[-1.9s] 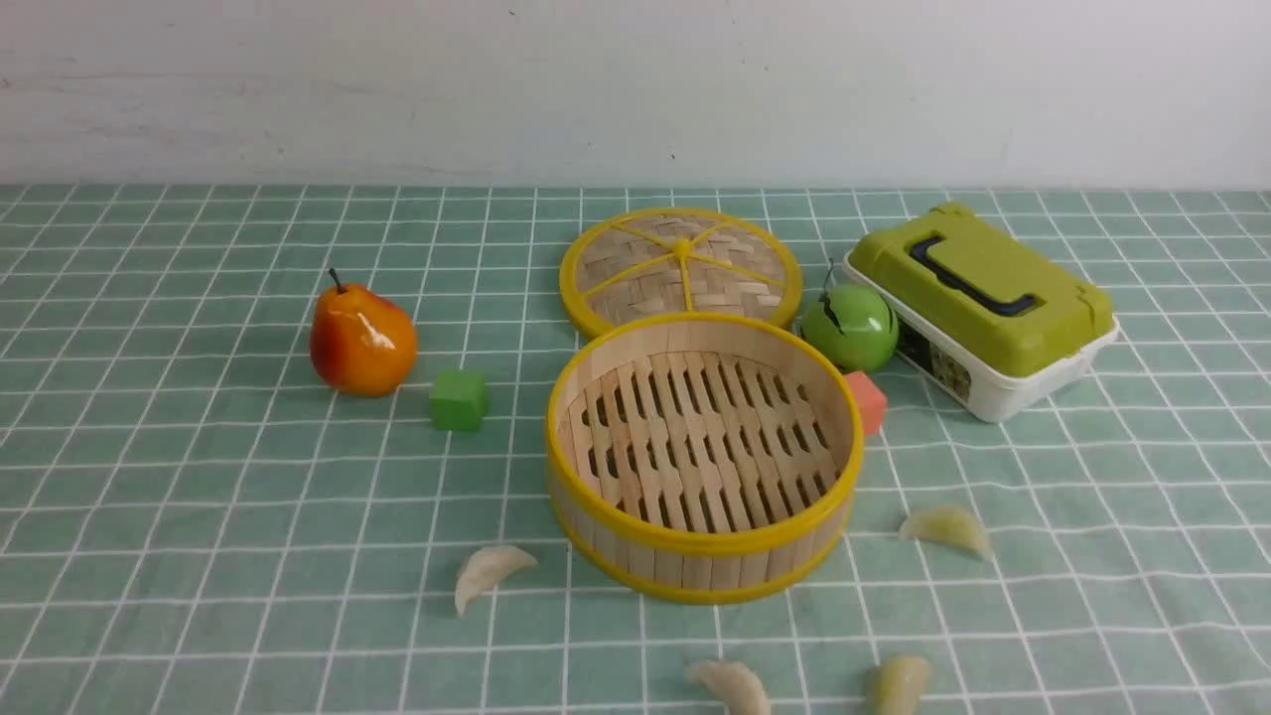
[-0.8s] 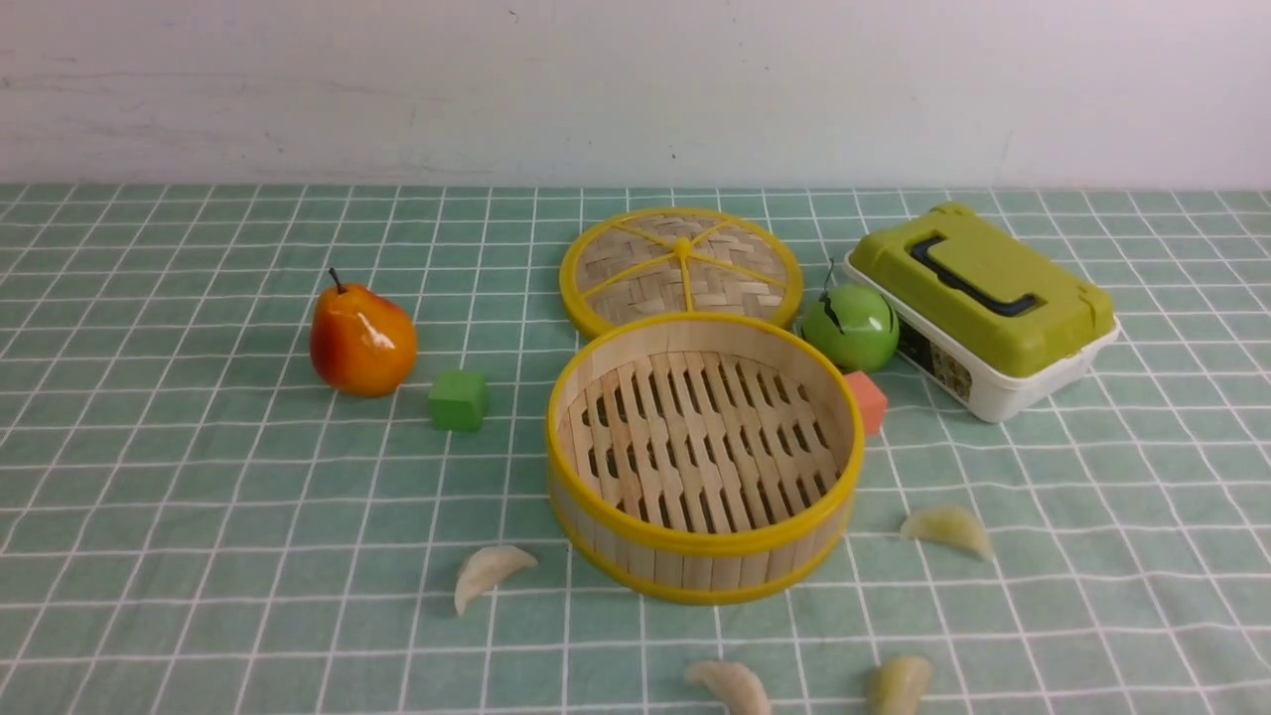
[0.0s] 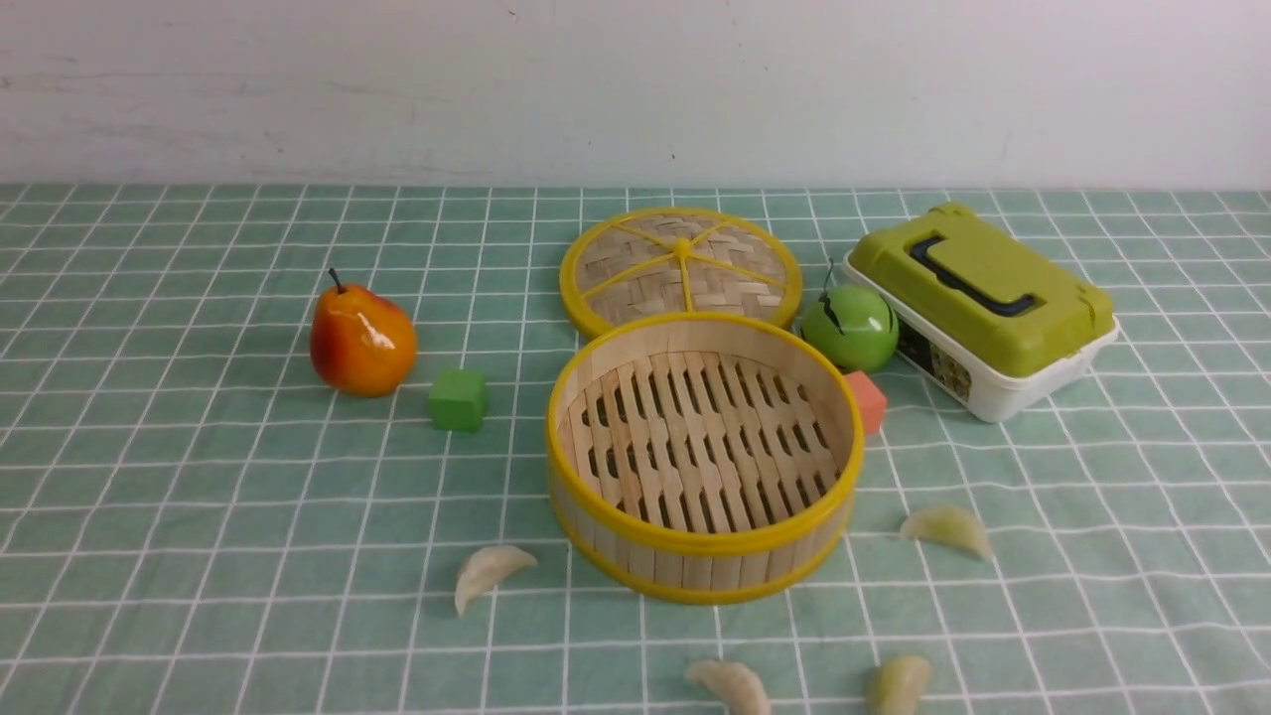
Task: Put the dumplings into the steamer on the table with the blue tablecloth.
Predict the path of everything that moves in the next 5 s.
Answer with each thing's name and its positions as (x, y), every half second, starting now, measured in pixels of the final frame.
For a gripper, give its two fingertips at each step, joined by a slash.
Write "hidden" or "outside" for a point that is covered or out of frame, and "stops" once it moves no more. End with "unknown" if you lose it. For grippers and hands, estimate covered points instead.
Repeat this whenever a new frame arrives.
white dumpling: (490, 574) (490, 574) (490, 574) (490, 574) (490, 574) (487, 584) (655, 348) (727, 409) hidden hidden (735, 409)
robot's left gripper: outside outside/(74, 685) (62, 643)/(62, 643) (317, 588)/(317, 588) (450, 528)/(507, 571) (486, 569)/(506, 585) (651, 329)/(681, 337) (722, 391)/(751, 393) (678, 257)/(763, 265) (591, 622)/(682, 659) (700, 682)/(787, 694)
robot's right gripper: outside outside outside outside outside (1104, 707)/(1105, 705) (1100, 698)/(1103, 696) outside outside outside/(1203, 711) outside

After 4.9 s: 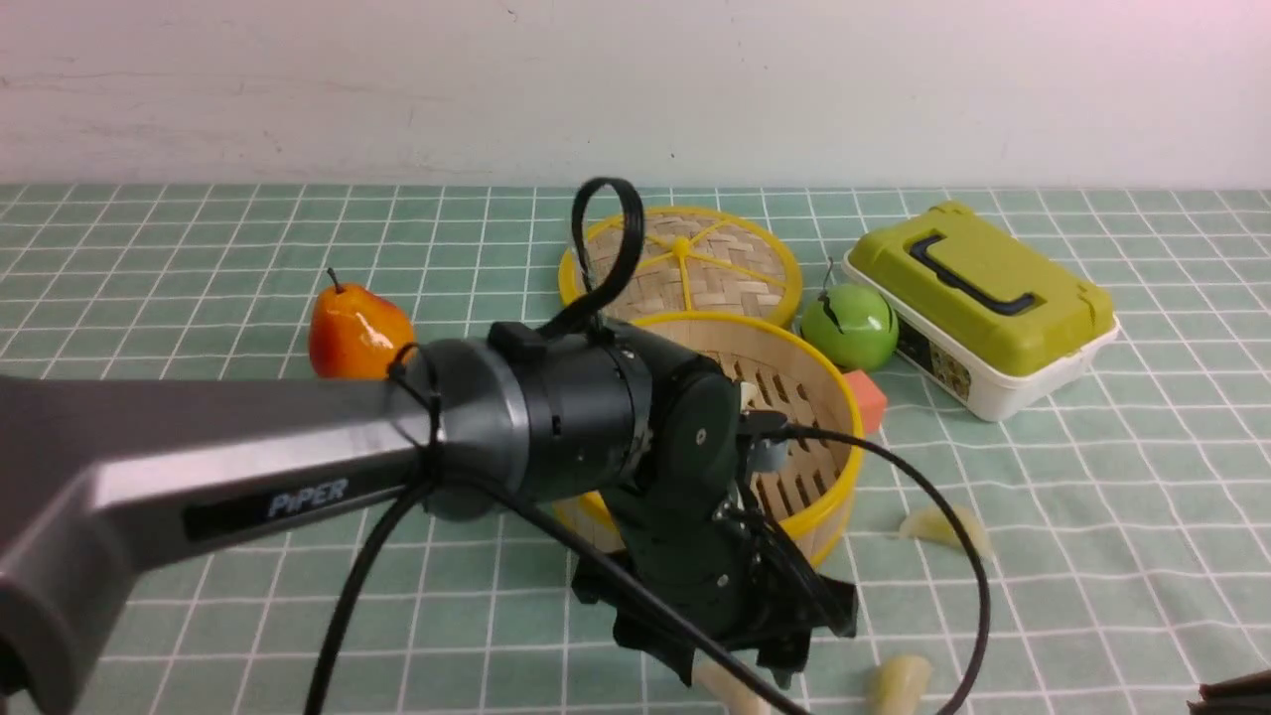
white dumpling: (733, 687) (729, 697) (701, 479) (638, 413) stops
pale green dumpling: (900, 687) (900, 687) (900, 687) (900, 687) (900, 687) (900, 687) (892, 689) (885, 702) (880, 713) hidden hidden
robot's left gripper: (703, 662)/(793, 675) (716, 707)/(769, 713) (699, 465)/(730, 471) (642, 411)/(666, 412) (591, 357)/(656, 368) (451, 271)/(451, 271) (243, 518)/(243, 518) (204, 494)/(204, 494) (202, 497)/(202, 498) (205, 490)/(205, 490) (191, 497)/(192, 497)
robot's right gripper: outside/(1219, 713) outside outside outside outside outside/(985, 683) (839, 690)/(915, 671) (871, 673)/(875, 672) (956, 679)/(958, 678) outside/(932, 678) outside/(913, 697)

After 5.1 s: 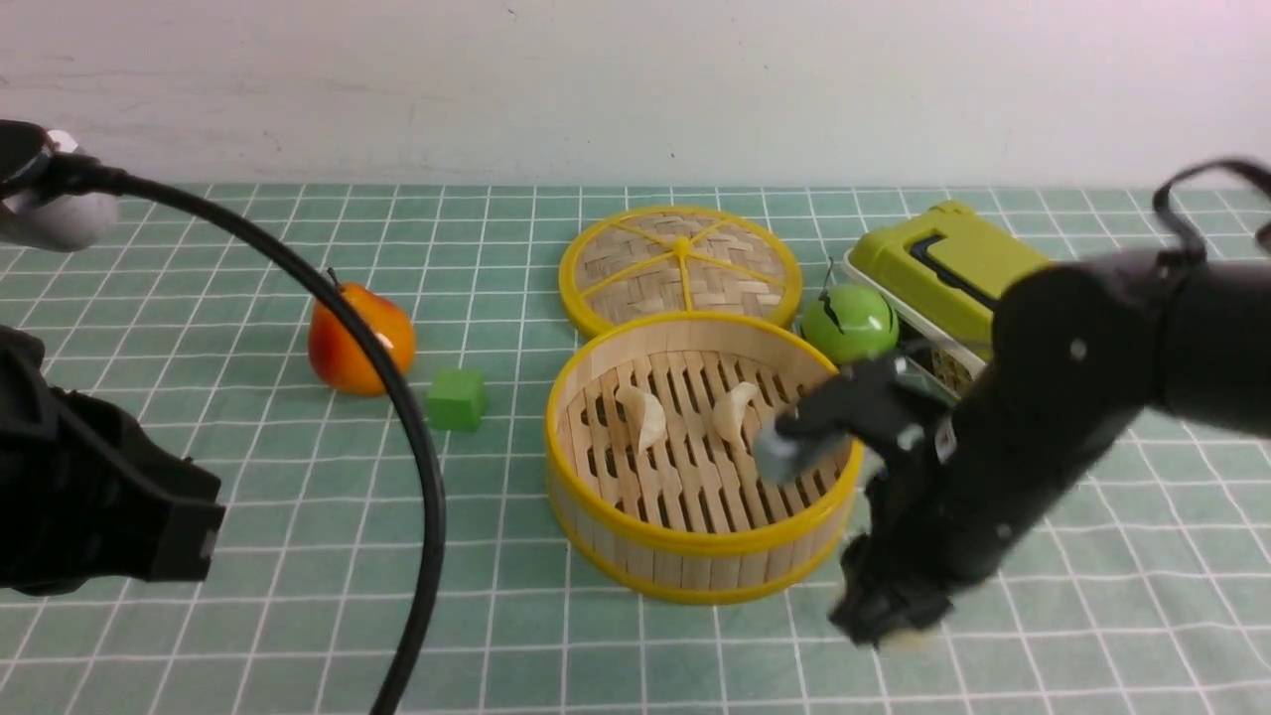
pale green dumpling: (904, 628) (717, 510) (673, 487) stops
pale green dumpling: hidden (947, 528) (947, 528) (947, 528) (885, 507) (807, 481) (761, 465) stops
robot's left gripper: (190, 497)/(191, 497) (190, 512)/(193, 513) (178, 576)/(182, 578) (177, 575)/(184, 577) (177, 572)/(187, 576) (187, 555)/(199, 559) (113, 646)/(127, 651) outside outside stops
robot's right gripper: (852, 629)/(878, 600) (665, 467)/(696, 453) (687, 481)/(747, 442) (961, 514)/(1005, 478) (935, 534)/(953, 516) (770, 388)/(794, 371) (738, 454)/(787, 425) (872, 283)/(873, 283) (1109, 286)/(1109, 286) (1188, 294)/(1190, 293) (1267, 447)/(1267, 447)

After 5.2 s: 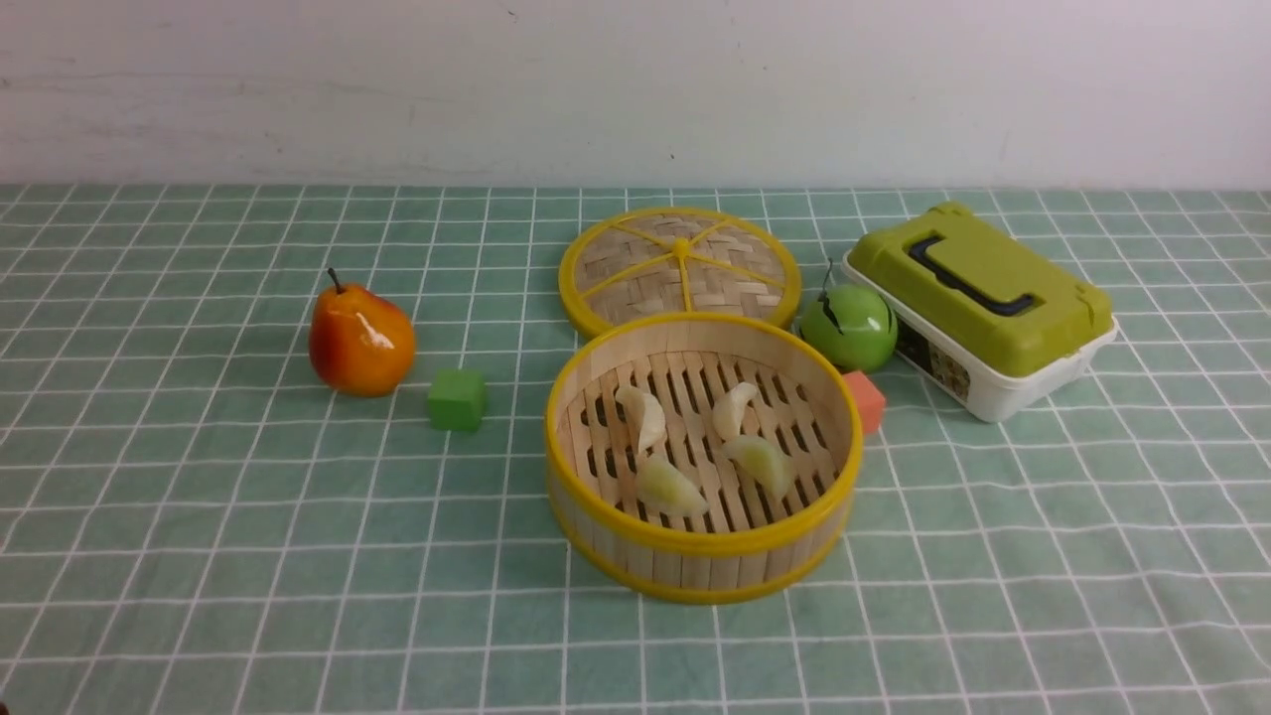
robot's left gripper: outside outside outside outside outside (5, 640)/(5, 640) outside outside stops

